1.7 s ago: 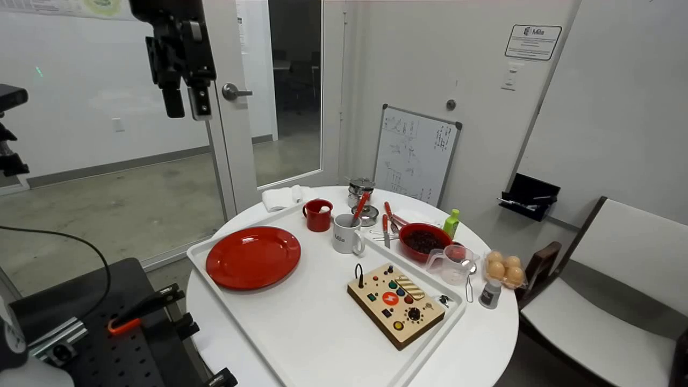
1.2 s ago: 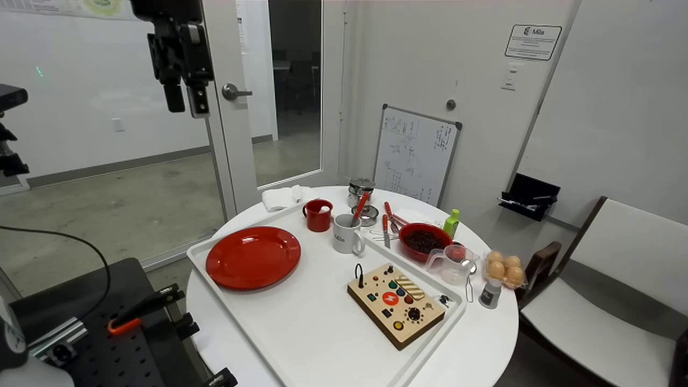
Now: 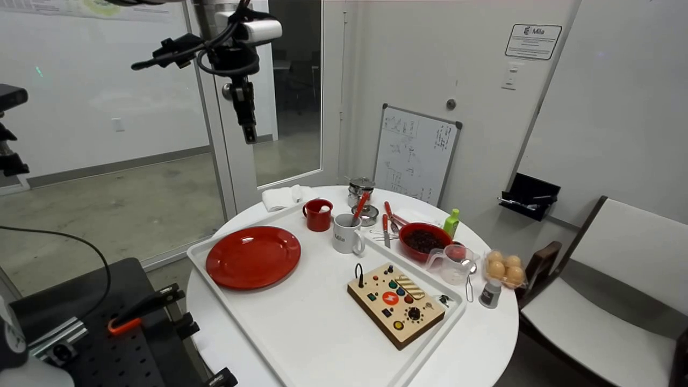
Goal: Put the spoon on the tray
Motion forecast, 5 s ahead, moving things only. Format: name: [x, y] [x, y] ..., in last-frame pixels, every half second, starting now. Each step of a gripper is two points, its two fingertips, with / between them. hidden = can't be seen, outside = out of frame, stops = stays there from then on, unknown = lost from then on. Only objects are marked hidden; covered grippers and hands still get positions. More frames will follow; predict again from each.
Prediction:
gripper: [253, 143]/[252, 127] [260, 143]/[264, 124] [288, 155]/[294, 138] [300, 176]/[305, 162] [300, 174]/[306, 160] [323, 181]/[322, 167] [340, 185]/[328, 172] [342, 189]/[331, 177] [350, 195]/[339, 182] [360, 199]/[349, 186] [369, 199]/[357, 186]

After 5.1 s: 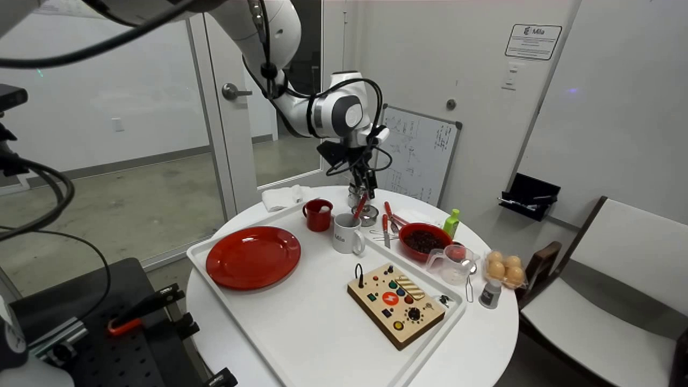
red-handled spoon: [354, 218] [354, 218] [354, 218] [357, 213] [362, 203] [368, 193] [362, 198] [350, 210] [339, 223] [333, 240] [328, 253]
gripper: [371, 198]/[359, 186] [376, 203]/[364, 192] [372, 208]/[363, 198] [369, 207]/[366, 204] [369, 205]/[368, 202] [382, 177]/[380, 174] [388, 165]/[386, 162] [374, 177]/[372, 174] [366, 195]/[364, 192] [362, 211]/[362, 208] [353, 245]/[355, 241]

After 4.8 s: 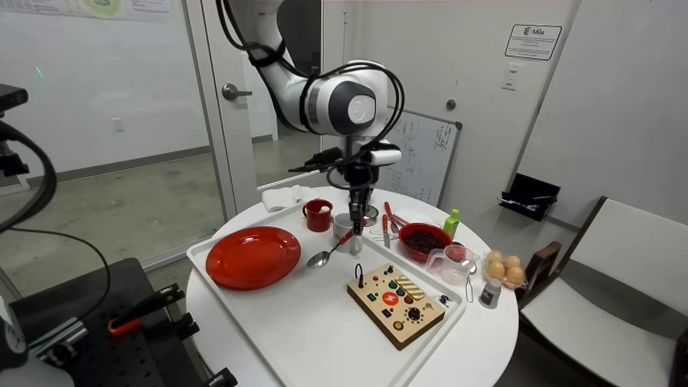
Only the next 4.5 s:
red-handled spoon: [330, 250] [325, 257] [319, 256] [323, 258] [321, 265] [321, 270] [322, 273] [323, 276] [322, 282] [321, 284]
gripper: [358, 234]/[360, 231] [353, 246]/[355, 242] [341, 254]/[345, 251] [341, 265]/[347, 263] [322, 276]/[329, 275] [318, 281]/[324, 280] [320, 286]/[327, 286] [327, 291]/[334, 291] [321, 294]/[335, 295] [315, 293]/[346, 294]

